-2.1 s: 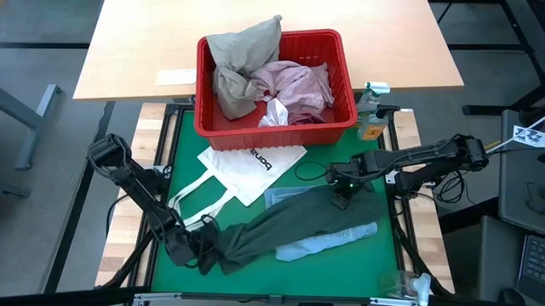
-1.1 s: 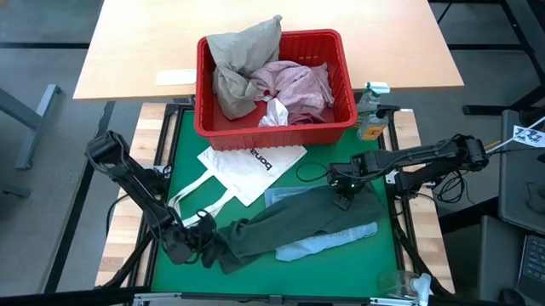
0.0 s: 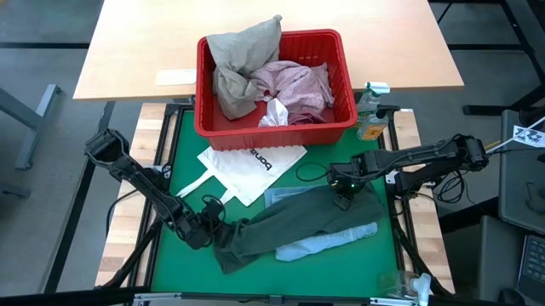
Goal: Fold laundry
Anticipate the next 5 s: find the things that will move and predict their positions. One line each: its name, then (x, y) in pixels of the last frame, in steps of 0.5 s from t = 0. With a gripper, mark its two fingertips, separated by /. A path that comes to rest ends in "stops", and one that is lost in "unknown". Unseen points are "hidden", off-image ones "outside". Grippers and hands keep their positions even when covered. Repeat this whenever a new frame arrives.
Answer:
robot's left gripper: (233, 228)/(237, 231) (241, 227)/(244, 230) (246, 226)/(249, 228) (248, 226)/(248, 226) (227, 238)/(227, 238) (226, 234)/(229, 237) (224, 233)/(227, 237) (226, 235)/(229, 239) (248, 248)/(248, 253) (250, 261)/(251, 266) (242, 272)/(243, 277)
robot's right gripper: (341, 197)/(344, 191) (341, 197)/(344, 191) (340, 197)/(344, 191) (341, 197)/(344, 191) (348, 195)/(352, 189) (349, 195)/(353, 189) (342, 192)/(346, 186) (331, 197)/(333, 191) (333, 210)/(335, 203) (342, 211)/(345, 204) (345, 214)/(348, 207)

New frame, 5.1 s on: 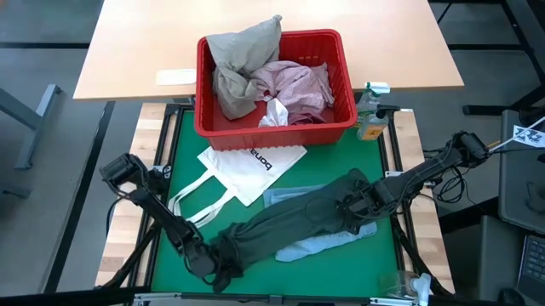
robot's left gripper: (243, 272)/(243, 276) (250, 252)/(250, 252) (242, 232)/(242, 232) (239, 231)/(239, 231) (231, 231)/(231, 231) (228, 238)/(228, 238) (232, 240)/(235, 245) (240, 242)/(240, 255) (235, 255)/(234, 269) (233, 259)/(228, 272) (233, 257)/(228, 269)

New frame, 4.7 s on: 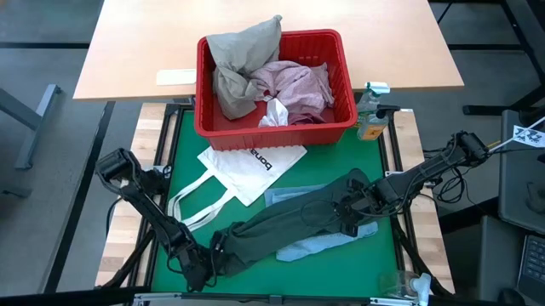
dark green shirt: (301, 222) (302, 220) (305, 217) (315, 213) (322, 210) (323, 210) (323, 210) (323, 210) (323, 210) stops
robot's left gripper: (229, 261)/(223, 274) (234, 257)/(230, 267) (247, 252)/(247, 253) (278, 232)/(278, 232) (291, 219)/(291, 219) (292, 220)/(292, 220) (292, 219)/(292, 219) (291, 219)/(291, 219) (292, 219)/(292, 219) (293, 217)/(293, 222) (297, 208)/(297, 218)
robot's right gripper: (337, 215)/(338, 207) (337, 215)/(338, 207) (339, 219)/(340, 212) (321, 217)/(322, 208) (300, 222)/(301, 214) (294, 232)/(294, 224) (292, 232)/(293, 223) (289, 227)/(290, 219) (286, 224)/(287, 219) (291, 217)/(291, 217) (317, 208)/(317, 208)

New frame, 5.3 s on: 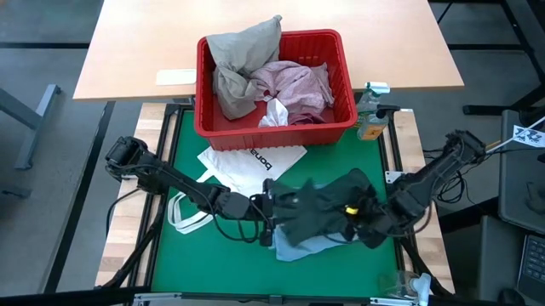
dark green shirt: (329, 207) (338, 206) stops
robot's left gripper: (297, 209)/(297, 218) (296, 212)/(295, 219) (301, 221)/(300, 228) (310, 209)/(311, 214) (304, 204)/(305, 210) (293, 202)/(294, 208) (300, 203)/(301, 209) (305, 220)/(305, 226) (306, 222)/(306, 228) (306, 223)/(306, 229) (305, 227)/(305, 233)
robot's right gripper: (335, 208)/(335, 208) (374, 210)/(374, 210) (389, 216)/(389, 216) (388, 215)/(388, 215) (388, 217)/(393, 214) (382, 224)/(390, 216) (363, 215)/(370, 205) (351, 187)/(357, 176) (346, 188)/(346, 176) (348, 195)/(347, 187) (357, 192)/(357, 191)

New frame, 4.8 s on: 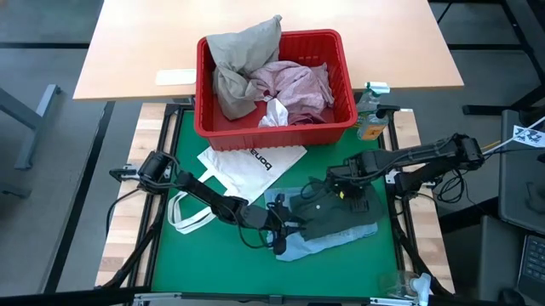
robot's left gripper: (306, 224)/(306, 230) (308, 228)/(308, 234) (308, 230)/(309, 236) (315, 236)/(315, 242) (320, 237)/(320, 243) (320, 233)/(321, 239) (324, 215)/(325, 222) (311, 179)/(313, 184) (309, 183)/(311, 188) (302, 193)/(304, 198) (297, 196)/(299, 201)
robot's right gripper: (350, 193)/(350, 192) (367, 191)/(368, 190) (367, 189)/(368, 187) (372, 188)/(373, 179) (364, 184)/(365, 175) (364, 180)/(365, 171) (364, 174)/(366, 164) (344, 177)/(343, 167) (331, 171)/(329, 161) (319, 176)/(318, 168) (311, 180)/(312, 173)

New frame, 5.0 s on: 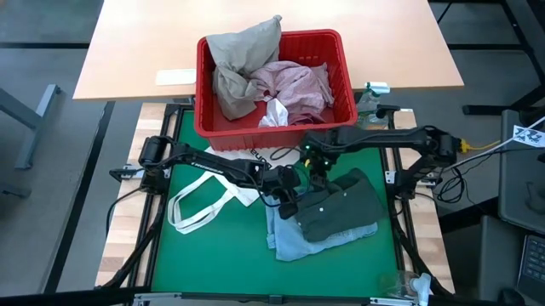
robot's left gripper: (297, 196)/(299, 201) (298, 197)/(299, 202) (298, 196)/(299, 201) (299, 192)/(300, 197) (304, 191)/(306, 196) (308, 196)/(309, 200) (303, 194)/(305, 199) (304, 194)/(306, 199) (305, 191)/(308, 196) stops
robot's right gripper: (311, 180)/(312, 173) (318, 182)/(319, 178) (333, 173)/(333, 172) (354, 175)/(354, 175) (356, 173)/(356, 173) (360, 172)/(360, 172) (375, 180)/(375, 180) (375, 180)/(375, 178) (375, 177)/(378, 170) (370, 183)/(373, 176) (372, 188)/(377, 182)

